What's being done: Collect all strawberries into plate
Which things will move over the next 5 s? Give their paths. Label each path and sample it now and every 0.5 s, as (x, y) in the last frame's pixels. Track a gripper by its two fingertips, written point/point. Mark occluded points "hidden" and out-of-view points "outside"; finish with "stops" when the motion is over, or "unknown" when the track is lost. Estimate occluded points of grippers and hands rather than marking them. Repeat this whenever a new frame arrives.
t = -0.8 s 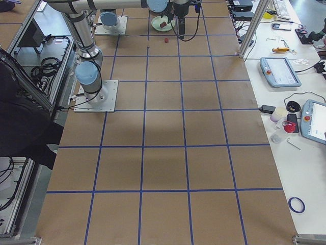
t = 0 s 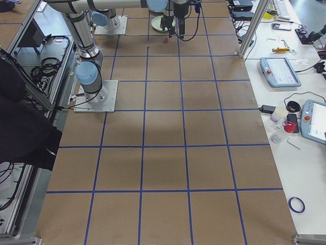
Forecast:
red strawberry: (167, 40) (167, 40) (167, 36) (167, 31) (166, 26) (165, 21) stops
robot's left gripper: (163, 31)/(170, 37) (163, 36)/(169, 41) (164, 39)/(167, 41) (165, 35)/(168, 37) (164, 23)/(166, 26) (162, 15)/(163, 18) (161, 15)/(164, 19) (166, 0)/(171, 7) outside outside outside

